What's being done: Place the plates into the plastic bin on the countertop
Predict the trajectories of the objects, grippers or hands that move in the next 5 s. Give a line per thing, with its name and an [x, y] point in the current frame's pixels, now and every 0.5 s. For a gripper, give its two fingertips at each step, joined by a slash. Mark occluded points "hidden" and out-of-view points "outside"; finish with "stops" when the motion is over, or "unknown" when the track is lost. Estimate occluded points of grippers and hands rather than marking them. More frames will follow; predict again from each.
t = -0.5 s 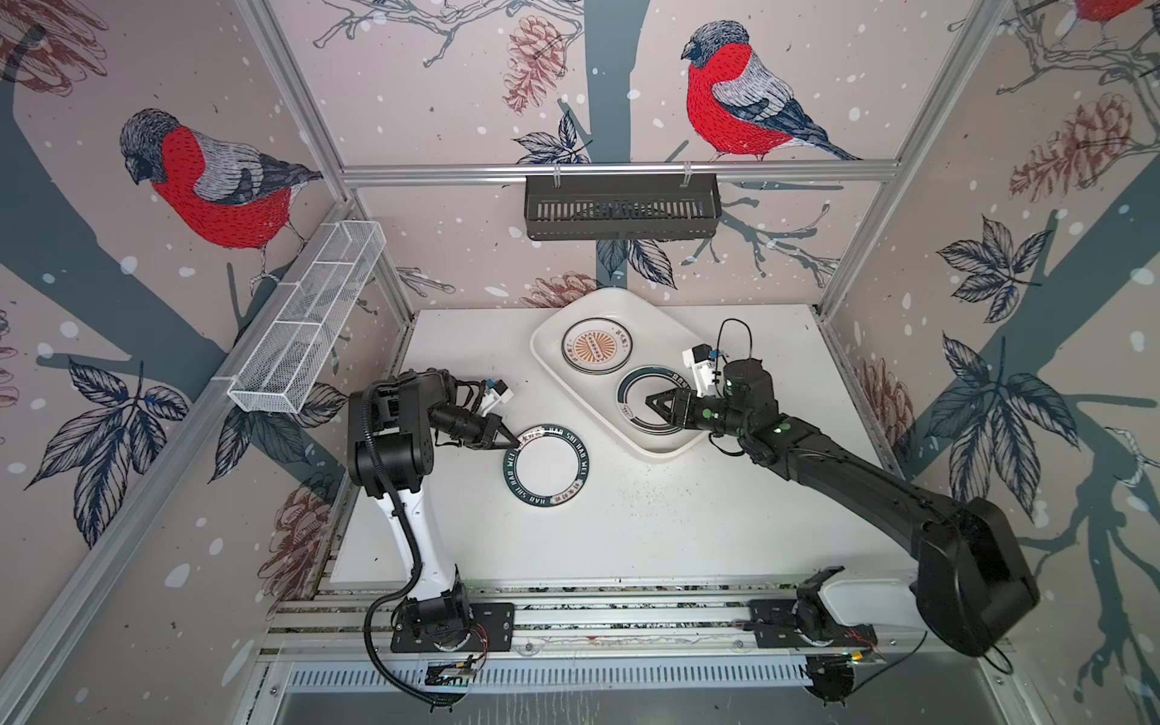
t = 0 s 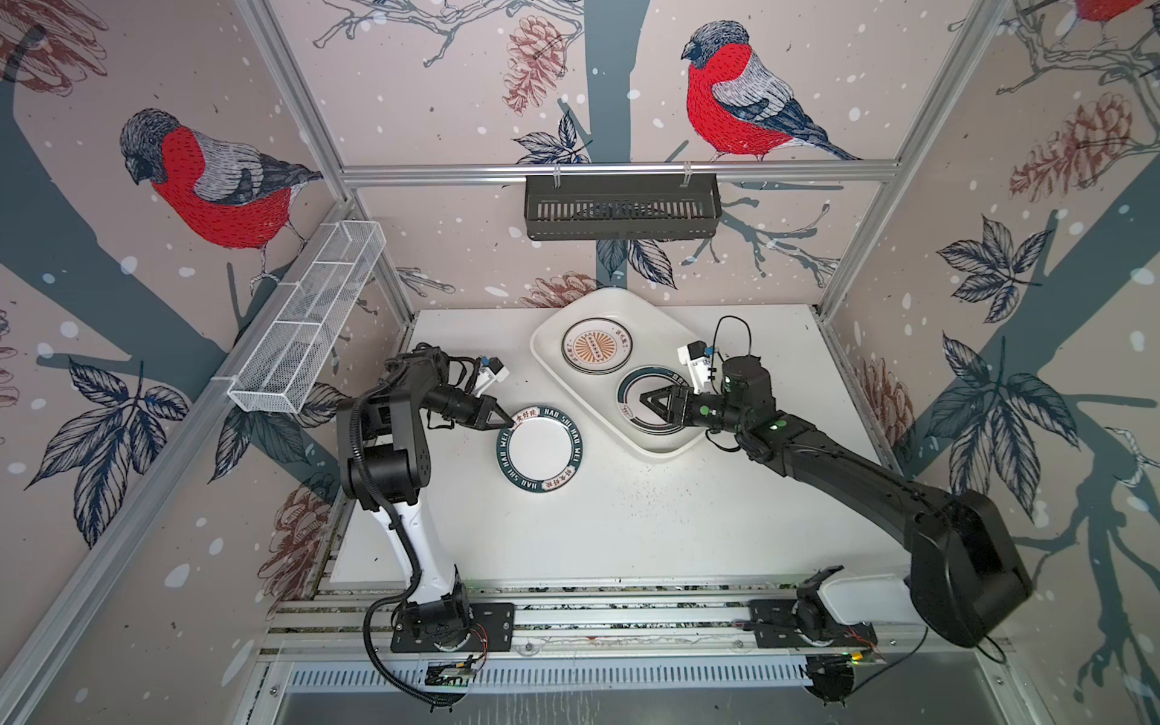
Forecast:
white plate with dark green lettered rim: [540, 448] [544, 439] [547, 431] [550, 426] [552, 426] [563, 411] [604, 391] [652, 370] [658, 377] [660, 385] [660, 389]
robot's left gripper: [512, 425]/[512, 425] [506, 405]/[507, 405] [512, 396]/[513, 397] [521, 394]/[521, 394] [523, 395]/[524, 395] [519, 389]/[530, 397] [516, 378]/[530, 388] [518, 378]/[532, 389] [522, 375]/[534, 385] stops
robot's right gripper: [642, 396]/[651, 397] [617, 400]/[625, 398] [594, 417]/[603, 413] [589, 417]/[594, 414] [590, 416]/[590, 415] [597, 409]/[597, 409] [652, 375]/[653, 375] [684, 368]/[685, 368] [690, 375]/[691, 376] [689, 380]/[691, 380] [692, 382]/[695, 384]

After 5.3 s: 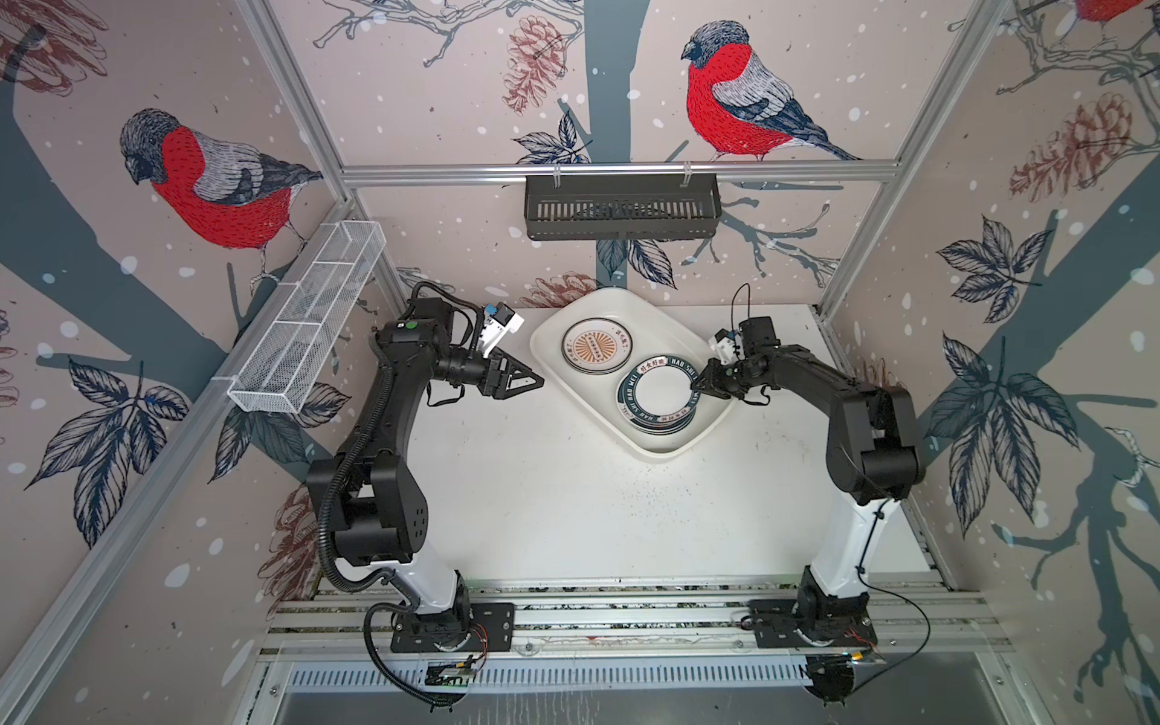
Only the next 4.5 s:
robot's left gripper: [531, 372]/[542, 383] [535, 373]/[545, 384] [535, 373]/[546, 384] [531, 370]/[546, 384] [493, 375]/[528, 384] [474, 413]/[514, 412] [464, 425]/[506, 424] [447, 413]/[491, 410] [445, 435]/[490, 431] [445, 404]/[490, 401]
robot's right gripper: [691, 383]/[695, 385] [693, 383]/[697, 384] [693, 381]/[697, 383] [692, 375]/[698, 377] [714, 335]/[727, 337] [772, 355]/[807, 369] [797, 392]/[840, 411] [794, 411]/[837, 428] [786, 411]/[829, 425] [772, 399]/[815, 407]

